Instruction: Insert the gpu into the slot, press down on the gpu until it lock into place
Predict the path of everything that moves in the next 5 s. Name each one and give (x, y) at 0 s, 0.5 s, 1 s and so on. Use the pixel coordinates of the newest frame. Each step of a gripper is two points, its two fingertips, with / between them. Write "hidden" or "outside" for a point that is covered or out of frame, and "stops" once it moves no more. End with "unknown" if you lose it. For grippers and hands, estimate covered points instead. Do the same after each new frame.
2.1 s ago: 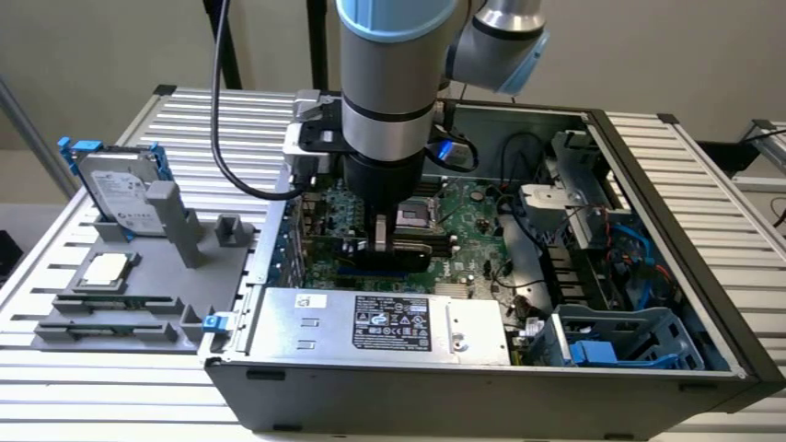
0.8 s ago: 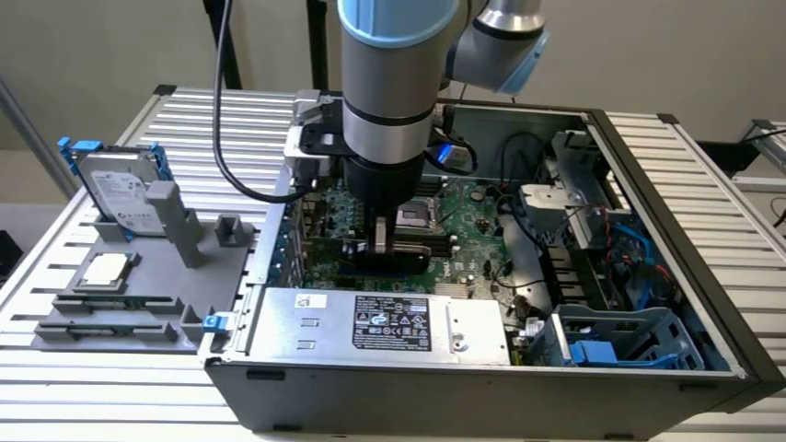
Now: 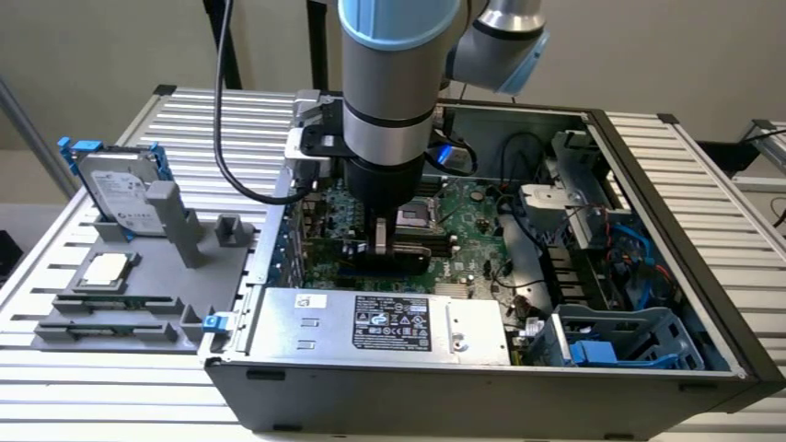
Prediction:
gripper: (377, 245)/(377, 256) (377, 245)/(377, 256) (377, 244)/(377, 256) (377, 233)/(377, 249) (378, 222)/(378, 237) (377, 225)/(377, 227) (375, 225)/(375, 226) (374, 230)/(374, 230) stops

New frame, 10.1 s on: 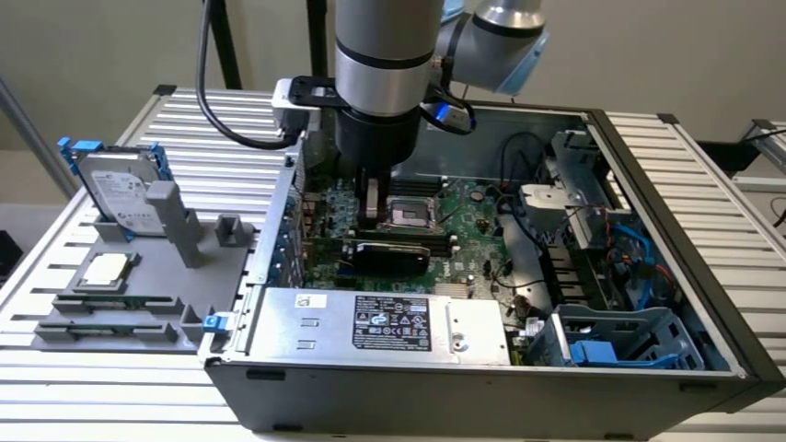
gripper: (368, 222)/(368, 223) (360, 224)/(360, 224) (352, 224)/(352, 224) (347, 224)/(347, 224) (342, 224)/(342, 224) (337, 224)/(337, 224) (337, 224)/(337, 224) (337, 224)/(337, 224) (336, 224)/(336, 224) (330, 224)/(330, 224) (324, 224)/(324, 224)

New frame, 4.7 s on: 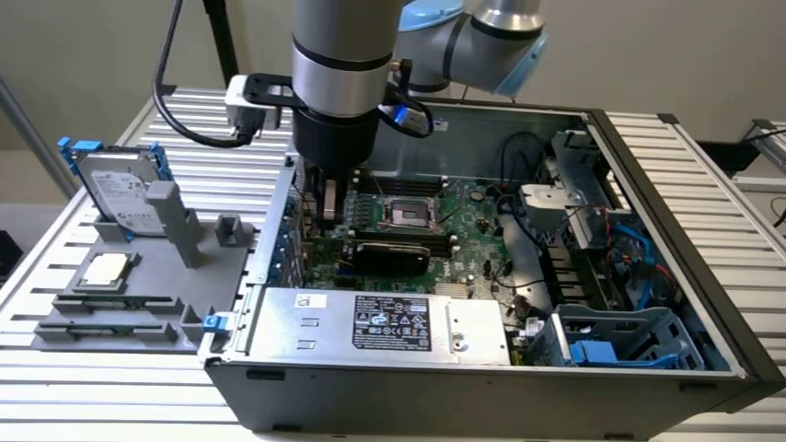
gripper: (327, 224)/(327, 224) (324, 225)/(324, 225) (321, 225)/(320, 225) (316, 224)/(316, 225) stops

